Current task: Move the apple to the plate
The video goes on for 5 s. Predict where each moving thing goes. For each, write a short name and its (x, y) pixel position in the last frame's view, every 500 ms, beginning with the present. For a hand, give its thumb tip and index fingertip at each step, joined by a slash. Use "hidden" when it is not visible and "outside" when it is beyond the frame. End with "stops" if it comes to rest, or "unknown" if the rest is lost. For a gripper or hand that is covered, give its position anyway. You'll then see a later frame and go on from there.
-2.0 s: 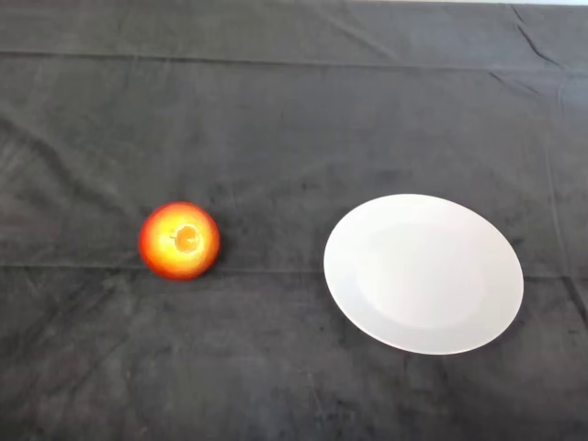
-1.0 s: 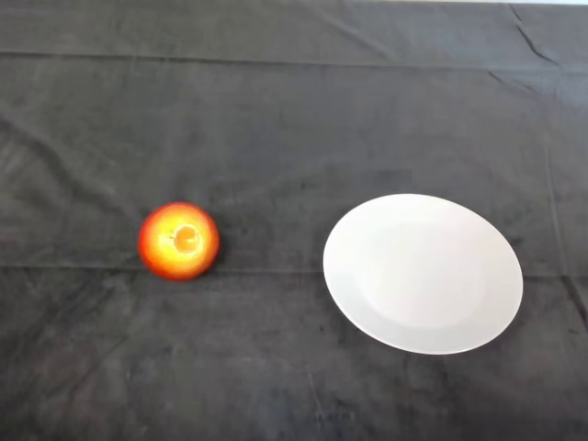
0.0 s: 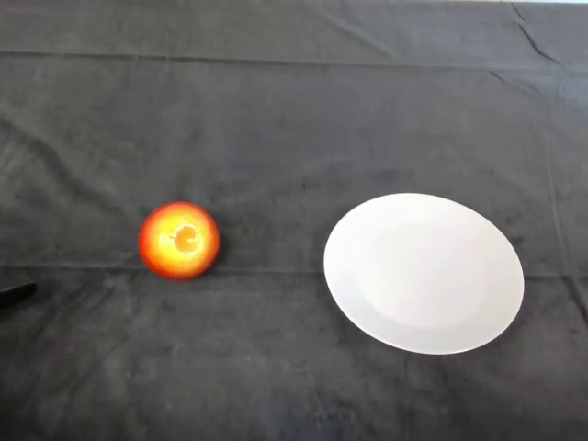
red and yellow apple: (179, 241) (179, 241) (179, 241) (179, 241) (183, 240) (200, 245) (209, 245) (233, 227) (278, 223) (323, 220) (378, 230)
black robot hand: (35, 287)/(0, 170) (93, 299)/(0, 169) (148, 302)/(48, 164) (188, 303)/(109, 156) (210, 309)/(144, 155) (232, 289)/(228, 200) (239, 289)/(238, 202) (262, 272)/(266, 186) (300, 273)/(315, 185) (338, 273)/(366, 182) (381, 286)/(428, 198)

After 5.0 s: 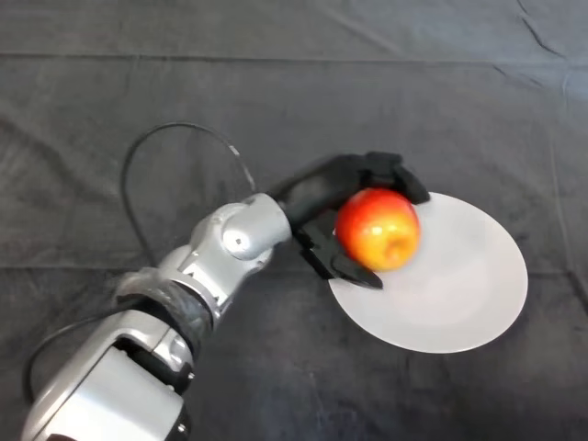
red and yellow apple: (378, 230) (391, 252) (426, 279) (456, 288) (412, 256) (389, 259) (432, 273) (429, 283) (379, 266) (415, 275) (413, 261)
black robot hand: (381, 286)/(428, 198) (389, 308)/(446, 228) (391, 322)/(464, 191) (386, 320)/(458, 177) (351, 301)/(415, 155) (303, 283)/(362, 116) (248, 307)/(278, 139) (192, 290)/(172, 119) (126, 268)/(40, 111) (70, 241)/(0, 115) outside

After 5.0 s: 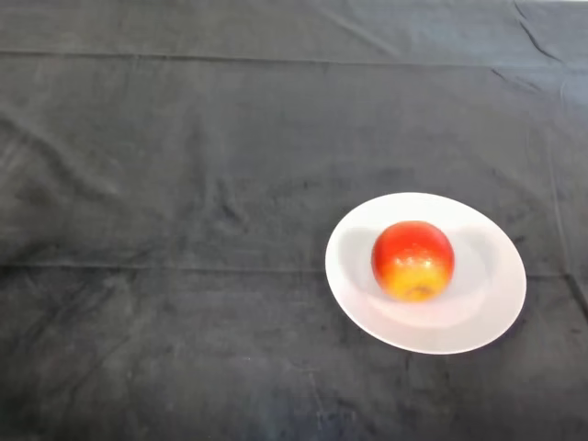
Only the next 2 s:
red and yellow apple: (413, 261) (380, 274) (408, 268) (392, 279) (393, 262)

